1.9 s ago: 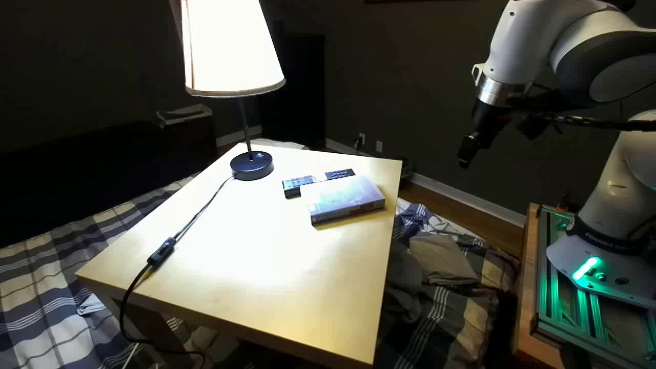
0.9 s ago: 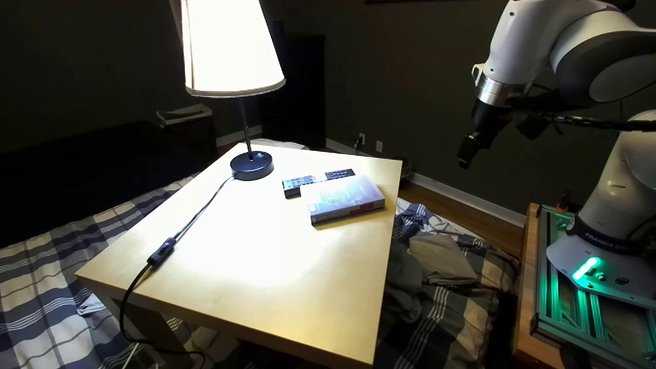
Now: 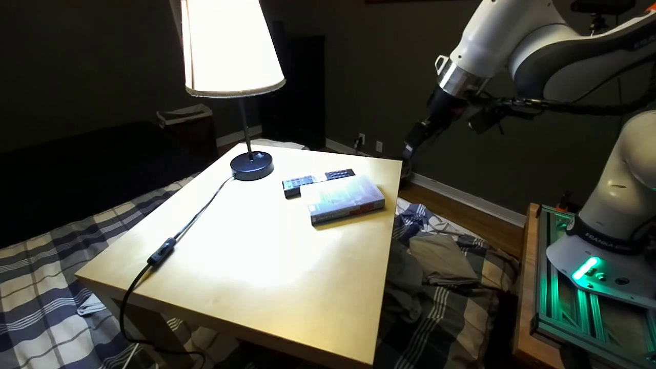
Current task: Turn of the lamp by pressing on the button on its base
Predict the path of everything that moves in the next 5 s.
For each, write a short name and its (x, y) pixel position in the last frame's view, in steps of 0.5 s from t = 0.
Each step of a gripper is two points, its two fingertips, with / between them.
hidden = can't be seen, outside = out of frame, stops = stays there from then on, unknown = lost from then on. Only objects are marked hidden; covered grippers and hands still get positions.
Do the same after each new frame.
gripper: (426, 144)/(407, 156) (376, 133)/(359, 141) (342, 122)/(327, 133) (303, 134)/(296, 139) (282, 157)/(282, 157) (281, 154)/(281, 154) (273, 146)/(273, 146) (260, 150)/(260, 150) (255, 152)/(255, 152) stops

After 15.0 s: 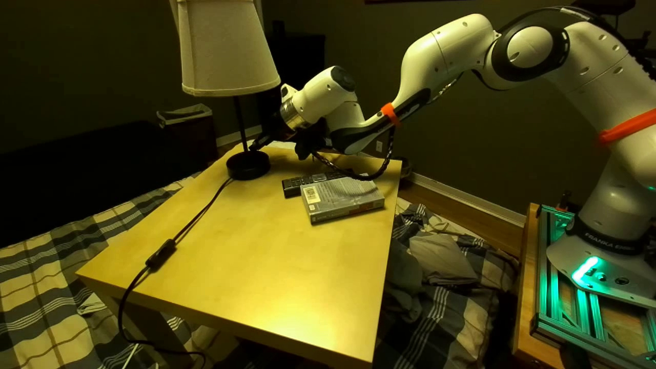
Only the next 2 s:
gripper: (251, 150)/(251, 150) (259, 139)/(259, 139) (272, 133)/(266, 135) (294, 128)/(281, 139) (311, 109)/(300, 125)

